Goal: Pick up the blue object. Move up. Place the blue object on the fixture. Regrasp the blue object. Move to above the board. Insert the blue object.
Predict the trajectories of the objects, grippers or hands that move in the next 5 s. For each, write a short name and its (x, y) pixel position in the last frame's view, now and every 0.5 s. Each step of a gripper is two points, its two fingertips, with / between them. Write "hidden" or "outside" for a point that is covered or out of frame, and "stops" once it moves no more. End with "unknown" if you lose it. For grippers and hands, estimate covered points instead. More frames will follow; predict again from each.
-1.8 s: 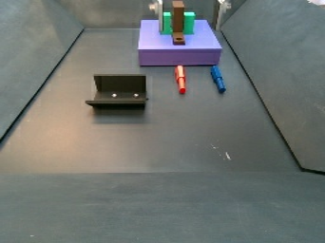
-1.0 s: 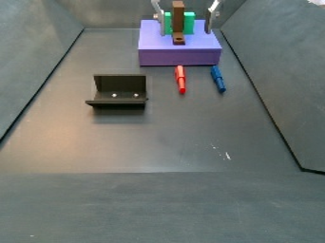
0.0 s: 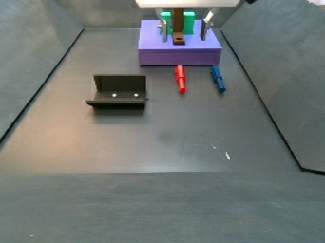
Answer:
blue peg: (218, 79) (218, 79) (218, 79) (218, 79) (218, 79) (218, 79) (218, 79) (218, 79) (225, 81) (231, 82) (232, 82)
gripper: (164, 39)/(199, 38) (167, 41)/(201, 41) (174, 52)/(207, 51) (185, 60)/(216, 60) (197, 65)/(227, 65) (200, 68)/(229, 69) (201, 72)/(230, 72) (205, 73)/(234, 73) (215, 74)/(227, 74) (217, 74)/(230, 74) (218, 74)/(231, 74)

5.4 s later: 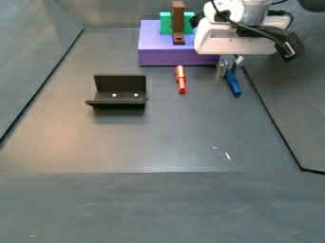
blue peg: (233, 83) (229, 62) (209, 49) (187, 41) (164, 42) (145, 50) (134, 58) (126, 69) (122, 75) (119, 75) (117, 74)
gripper: (219, 74)/(232, 74) (223, 58)/(236, 58) (200, 42)/(215, 44) (179, 29)/(195, 32) (158, 26)/(175, 30) (137, 31)/(155, 33) (124, 39)/(142, 39) (116, 54)/(132, 54) (114, 60)/(130, 60) (109, 58)/(125, 58) (106, 56)/(122, 56)

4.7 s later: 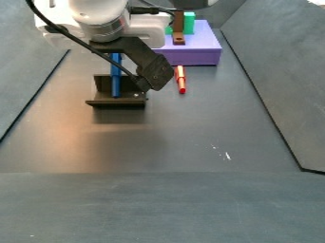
blue peg: (116, 73) (117, 75) (119, 78) (118, 74) (118, 73) (120, 77) stops
gripper: (106, 56)/(123, 56) (107, 58)/(124, 58) (110, 63)/(126, 63) (108, 57)/(124, 57) (108, 55)/(125, 54) (110, 59)/(126, 59) (101, 62)/(136, 62) (91, 57)/(128, 59) (93, 51)/(132, 55) (90, 52)/(129, 55) (93, 50)/(131, 53)

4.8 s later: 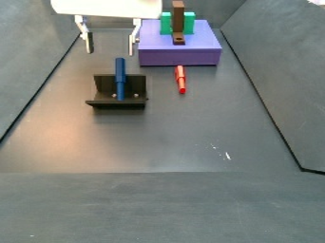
gripper: (90, 51)/(128, 54) (95, 49)/(133, 51) (91, 49)/(128, 50) (98, 55)/(134, 55) (101, 66)/(137, 67) (101, 70)/(137, 71) (102, 72)/(138, 73) (113, 72)/(129, 72) (112, 70)/(128, 71) (110, 67)/(126, 68) (101, 29)/(119, 30)

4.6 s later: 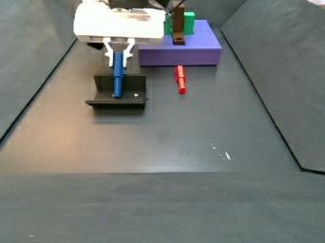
gripper: (109, 67)/(126, 68) (98, 13)/(117, 14) outside outside outside outside outside outside outside outside outside

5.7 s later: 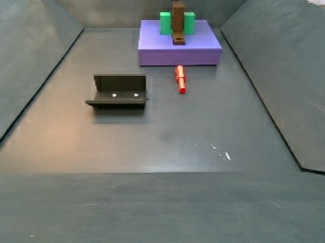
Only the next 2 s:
gripper: outside (168, 2)/(179, 1) (169, 4)/(179, 3) (168, 8)/(178, 7) (166, 13)/(176, 11)

